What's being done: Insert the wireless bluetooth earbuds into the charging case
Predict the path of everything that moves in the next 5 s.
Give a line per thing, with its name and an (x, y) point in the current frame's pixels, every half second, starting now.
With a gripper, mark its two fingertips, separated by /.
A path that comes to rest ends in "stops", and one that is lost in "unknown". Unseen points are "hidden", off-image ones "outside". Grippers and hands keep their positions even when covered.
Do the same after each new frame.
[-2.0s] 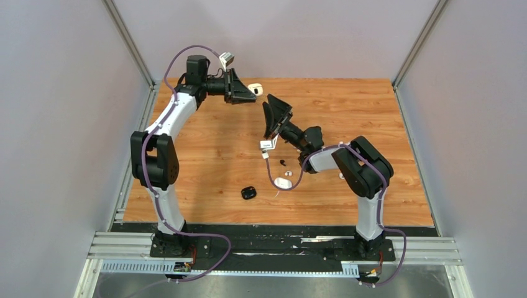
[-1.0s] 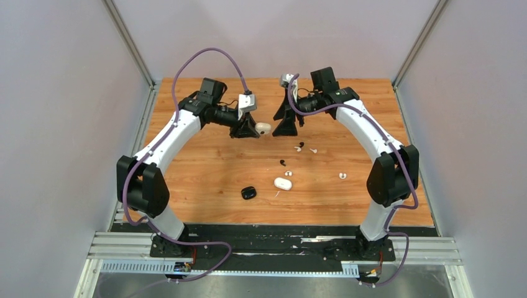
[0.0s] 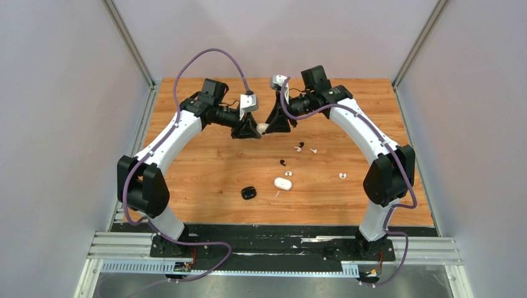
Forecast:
robot's left gripper: (261, 133)/(261, 137) (261, 131)/(261, 135) (261, 131)/(262, 136) (254, 118)/(254, 118) (245, 102)/(250, 119) (266, 116)/(265, 131) (273, 116)/(271, 129) (272, 119)/(270, 129) (270, 126)/(270, 126) (269, 125)/(269, 125) (268, 119)/(268, 120)
robot's right gripper: (266, 131)/(266, 124) (267, 129)/(266, 125) (270, 129)/(270, 126) (272, 128)/(272, 126) (274, 128)/(274, 127) (273, 127)/(273, 127) (273, 127)/(272, 126) (272, 128)/(272, 127) (271, 128)/(271, 127) (273, 128)/(275, 123) (274, 131)/(277, 126)

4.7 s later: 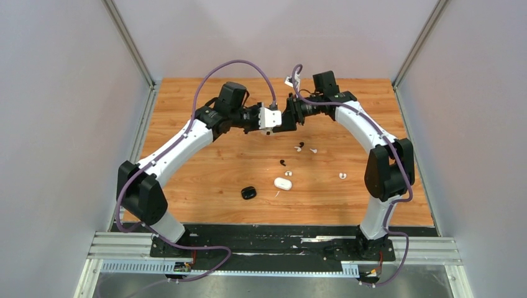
cream earbud charging case: (268, 129) (267, 129) (266, 129) (265, 130) (263, 130) (260, 128) (258, 127) (257, 127) (257, 126) (258, 126) (254, 129)
first cream stemmed earbud: (298, 149) (298, 149) (298, 149) (298, 149) (298, 149) hidden hidden hidden (298, 147) (300, 148) (304, 175)
robot's left gripper: (269, 122)/(269, 123) (268, 120)/(268, 120) (266, 123)/(267, 123) (262, 126)/(263, 126) (260, 125)/(260, 125) (255, 122)/(255, 123) (254, 122)/(254, 122) (253, 122)/(253, 122) (253, 122)/(253, 122) (255, 121)/(255, 121) (251, 124)/(251, 125)
robot's right gripper: (273, 130)/(276, 125) (273, 131)/(277, 126) (291, 127)/(294, 120) (311, 151)/(313, 147) (301, 142)/(304, 139) (297, 151)/(303, 148) (296, 152)/(302, 150) (297, 150)/(300, 149) (300, 149)/(301, 148) (300, 155)/(300, 154) (308, 177)/(308, 176)

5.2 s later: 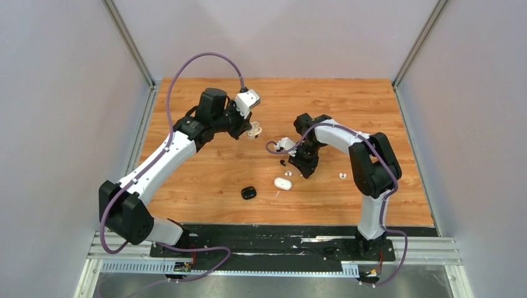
cream earbud charging case: (254, 130) (254, 132) (254, 133) (253, 133) (253, 133) (254, 132) (258, 137) (274, 149) (283, 157) (287, 161) (288, 162)
first cream stemmed earbud: hidden (304, 175) (304, 175) hidden hidden hidden (293, 161) stops
robot's left gripper: (250, 125)/(250, 126) (250, 127)/(250, 127) (249, 129)/(249, 129) (249, 129)/(249, 129) (248, 128)/(249, 129) (248, 128)/(248, 128) (252, 132)/(253, 133) (274, 142)/(274, 143) (284, 153)/(284, 154) (288, 155)/(288, 155) (288, 156)/(288, 157)
robot's right gripper: (306, 177)/(307, 174) (312, 175)/(314, 168) (305, 174)/(303, 164) (307, 179)/(304, 170) (306, 180)/(303, 174) (304, 176)/(304, 173) (296, 164)/(297, 163) stops

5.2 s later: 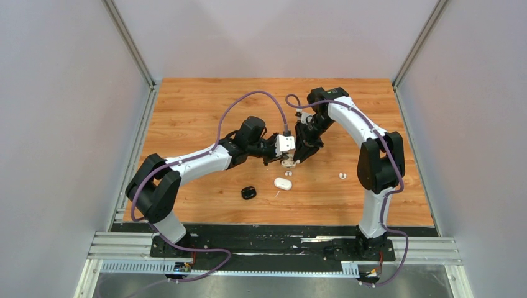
first cream stemmed earbud: (297, 161) (297, 162) (296, 163) (297, 163) (298, 162) (299, 163) (298, 161) (298, 158) (296, 153) (292, 149) (291, 148)
robot's left gripper: (288, 156)/(288, 157) (288, 156)/(288, 157) (289, 156)/(289, 156) (289, 156)/(289, 156) (290, 157)/(290, 157) (289, 159)/(289, 159) (288, 157)/(288, 157) (288, 154)/(288, 155) (285, 152)/(285, 152) (283, 150)/(283, 150) (283, 147)/(283, 147)
robot's right gripper: (295, 160)/(298, 161) (294, 162)/(297, 162) (295, 162)/(298, 163) (295, 162)/(299, 162) (296, 162)/(300, 162) (297, 162)/(301, 162) (296, 161)/(300, 160) (295, 157)/(299, 157) (294, 153)/(297, 152) (291, 148)/(295, 147) (290, 145)/(294, 143)

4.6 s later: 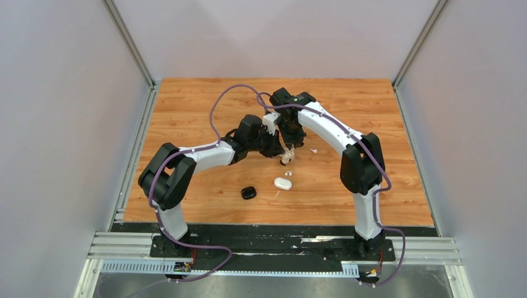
cream earbud charging case: (287, 156) (286, 153) (285, 150) (284, 150) (283, 152) (280, 154) (278, 152) (277, 149) (276, 147) stops
first cream stemmed earbud: (292, 149) (291, 147) (289, 146) (288, 145) (286, 145) (283, 149) (280, 148) hidden hidden hidden hidden
robot's left gripper: (282, 150)/(283, 150) (282, 146)/(283, 146) (280, 144)/(281, 144) (277, 141)/(277, 141) (281, 146)/(281, 146) (278, 147)/(278, 147) (276, 144)/(276, 144) (276, 143)/(276, 143) (275, 141)/(275, 141) (275, 137)/(275, 137) (275, 136)/(275, 136)
robot's right gripper: (291, 148)/(295, 147) (292, 143)/(295, 142) (297, 142)/(300, 140) (298, 127)/(301, 124) (281, 139)/(283, 135) (279, 149)/(280, 145) (279, 151)/(280, 147) (281, 148)/(282, 144) (278, 145)/(280, 142) (281, 141)/(284, 138) (280, 143)/(284, 138)

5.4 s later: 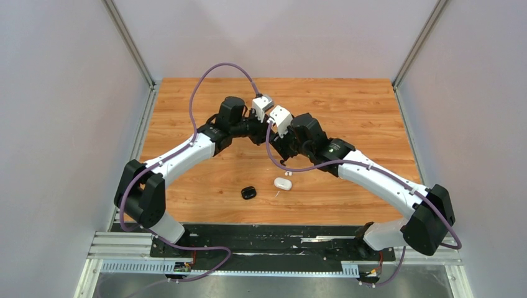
cream earbud charging case: hidden (278, 146) (273, 147) (267, 148) (265, 149) (263, 149) (262, 148) (262, 147) (264, 142) (270, 140) (274, 139)
first cream stemmed earbud: hidden (281, 147) (277, 148) (270, 149) (268, 150) (266, 150) (266, 149) (265, 148) (267, 144) hidden hidden
second cream stemmed earbud: hidden (314, 151) hidden hidden (314, 151) (314, 151) (309, 148) (305, 145) (296, 137) (285, 141) (278, 144)
robot's left gripper: (275, 135)/(276, 135) (275, 141)/(275, 141) (271, 139)/(272, 140) (263, 143)/(263, 143) (262, 144)/(262, 144) (261, 144)/(261, 144) (260, 143)/(260, 144) (259, 144)/(260, 145) (261, 138)/(261, 138) (271, 134)/(271, 135) (274, 135)/(274, 135)
robot's right gripper: (276, 147)/(287, 135) (284, 142)/(299, 123) (302, 151)/(311, 143) (318, 159)/(322, 151) (320, 152)/(318, 144) (317, 153)/(315, 146) (315, 154)/(313, 149) (313, 154)/(312, 152) (296, 138)/(296, 138) (280, 144)/(281, 145) (276, 141)/(278, 141)

